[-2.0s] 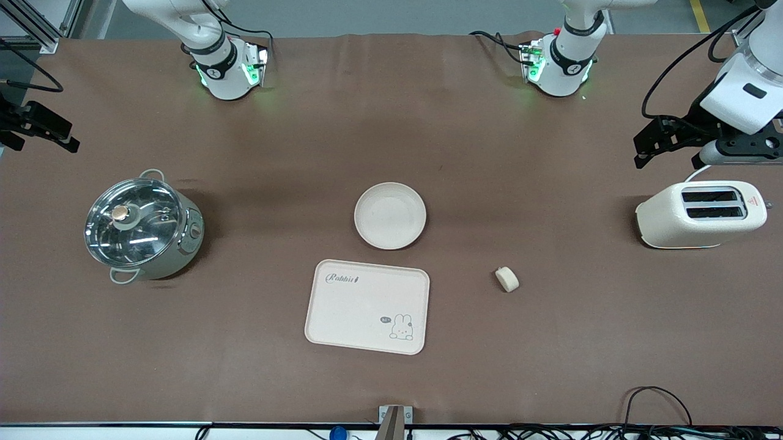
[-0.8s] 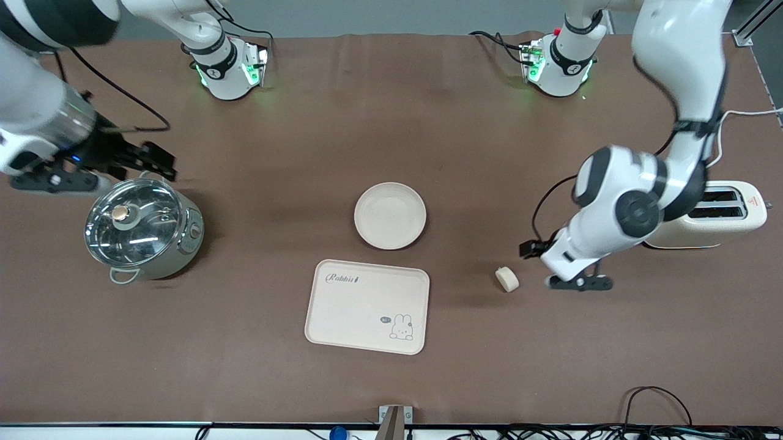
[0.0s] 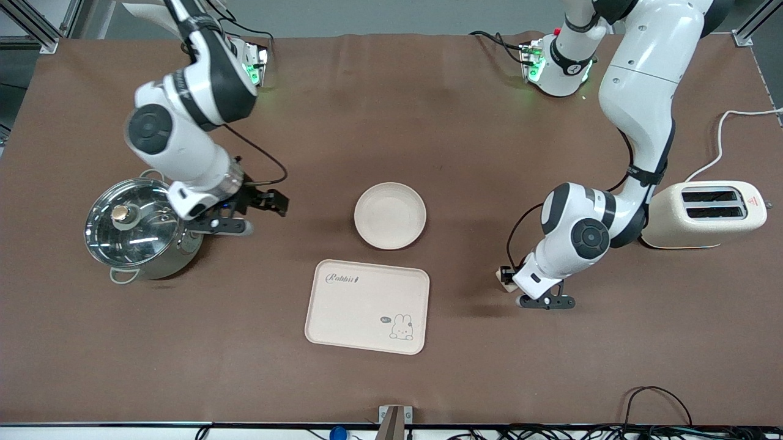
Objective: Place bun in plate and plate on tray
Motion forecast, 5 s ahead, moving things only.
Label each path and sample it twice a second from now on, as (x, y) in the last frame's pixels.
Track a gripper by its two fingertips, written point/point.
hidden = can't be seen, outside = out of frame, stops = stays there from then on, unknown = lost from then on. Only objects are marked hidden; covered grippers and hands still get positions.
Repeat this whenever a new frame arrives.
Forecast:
small white bun: (507, 279) (502, 280) (494, 278) (486, 276) hidden hidden hidden (412, 229) (410, 230) stops
robot's left gripper: (506, 281)/(523, 282) (503, 281)/(503, 281) (501, 282)/(502, 282) (486, 276)/(487, 276) (445, 254)/(446, 254) (405, 235)/(405, 235) (383, 236)/(387, 234) (384, 247)/(402, 236) (476, 268)/(514, 263) (580, 241)/(626, 241) (669, 180)/(725, 184)
robot's right gripper: (247, 211)/(283, 212) (307, 203)/(338, 205) (328, 209)/(357, 212) (342, 205)/(370, 207) (343, 205)/(370, 207) (343, 205)/(370, 207) (343, 205)/(370, 207) (344, 204)/(371, 206) (349, 216)/(364, 218) (350, 223)/(363, 225) (359, 221)/(363, 221)

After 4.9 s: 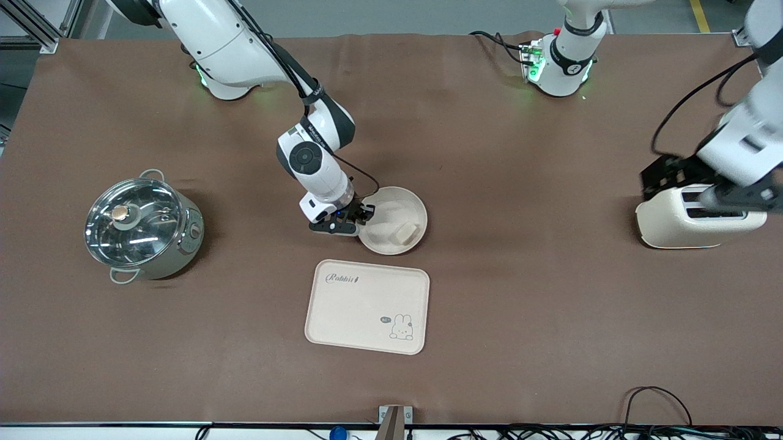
small white bun: (405, 232) (406, 239) (391, 268) (377, 296) (378, 308) (380, 319) stops
round white plate: (391, 220) (390, 228) (376, 252) (362, 275) (364, 288) (365, 300) stops
robot's left gripper: (646, 197)/(701, 200) (660, 166)/(715, 170) (670, 168)/(726, 170) stops
robot's right gripper: (357, 221)/(364, 222) (358, 224)/(361, 224) (356, 228)/(358, 228) (324, 270)/(326, 270) (338, 302)/(339, 303) (340, 304)/(341, 304) (334, 296)/(335, 297) (328, 293)/(341, 296) (286, 286)/(313, 291) (195, 252)/(234, 254) (83, 205)/(132, 205)

